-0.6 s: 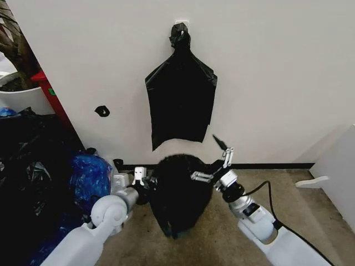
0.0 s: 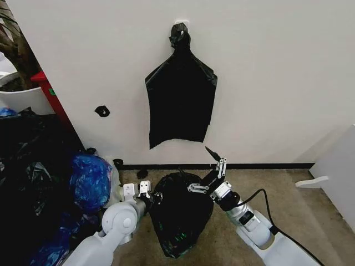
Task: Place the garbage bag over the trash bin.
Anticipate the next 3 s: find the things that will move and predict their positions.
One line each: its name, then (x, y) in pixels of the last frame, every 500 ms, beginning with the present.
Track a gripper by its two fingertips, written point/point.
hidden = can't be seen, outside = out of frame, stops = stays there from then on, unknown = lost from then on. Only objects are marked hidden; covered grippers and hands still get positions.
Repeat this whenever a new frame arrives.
robot's left gripper: (157, 193)/(162, 192) (142, 182)/(158, 182) (119, 150)/(142, 149) (127, 151)/(149, 151) stops
robot's right gripper: (204, 148)/(182, 168) (206, 150)/(184, 168) (248, 150)/(224, 151) (292, 159)/(263, 159) stops

